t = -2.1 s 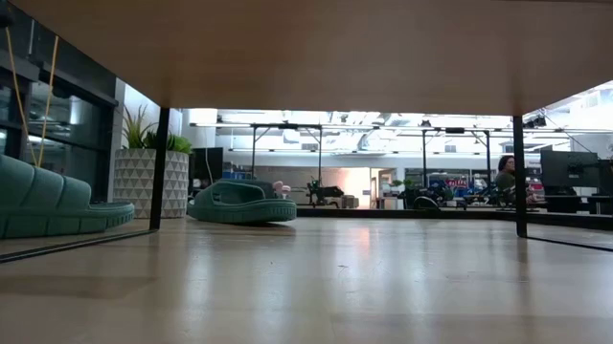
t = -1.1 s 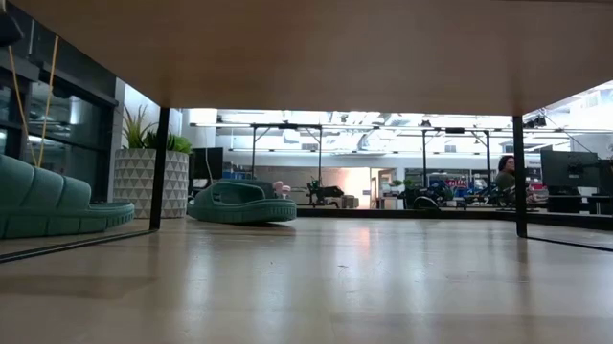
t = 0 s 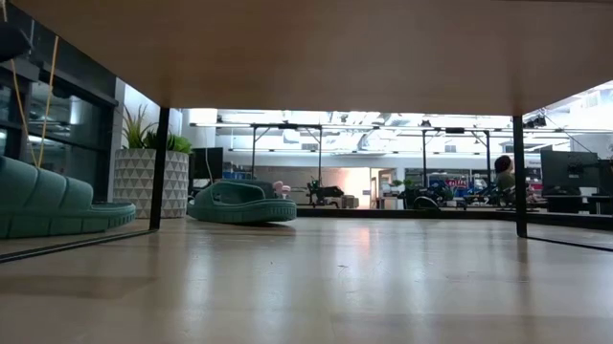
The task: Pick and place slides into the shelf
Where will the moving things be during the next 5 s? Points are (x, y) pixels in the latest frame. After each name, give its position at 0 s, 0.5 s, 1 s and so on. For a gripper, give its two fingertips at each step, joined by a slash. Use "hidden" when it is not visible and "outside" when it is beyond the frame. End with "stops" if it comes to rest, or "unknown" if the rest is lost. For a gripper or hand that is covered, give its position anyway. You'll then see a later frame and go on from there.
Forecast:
green slide sandal: (50, 204) (50, 204) (49, 171) (50, 130) (56, 110) (64, 100) (75, 108) (59, 112) (53, 110) (54, 121) (48, 173)
left gripper: outside outside (8, 132)/(2, 132) (5, 96)/(1, 101) (9, 59)/(7, 69) (19, 35)/(17, 50) (29, 52)/(27, 67) (12, 62)/(10, 74) (6, 65)/(3, 75) (10, 92)/(4, 96) outside

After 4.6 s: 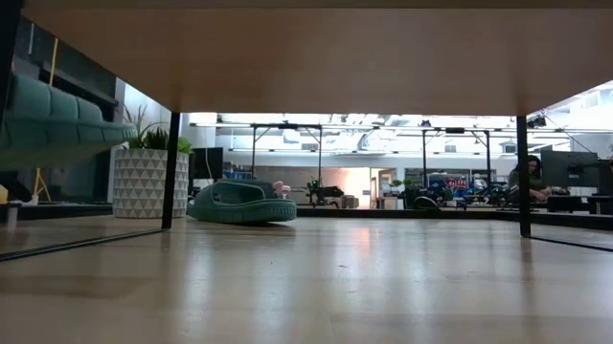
green slide sandal: (54, 125) (46, 185) (44, 203) (44, 203) (45, 204) (42, 204) (42, 176) (47, 121) (51, 88) hidden hidden
left gripper: (11, 101)/(5, 103) outside outside outside (7, 180)/(1, 180) (10, 181)/(3, 181) (16, 148)/(7, 150) (24, 76)/(14, 84) (17, 23)/(10, 34) outside outside

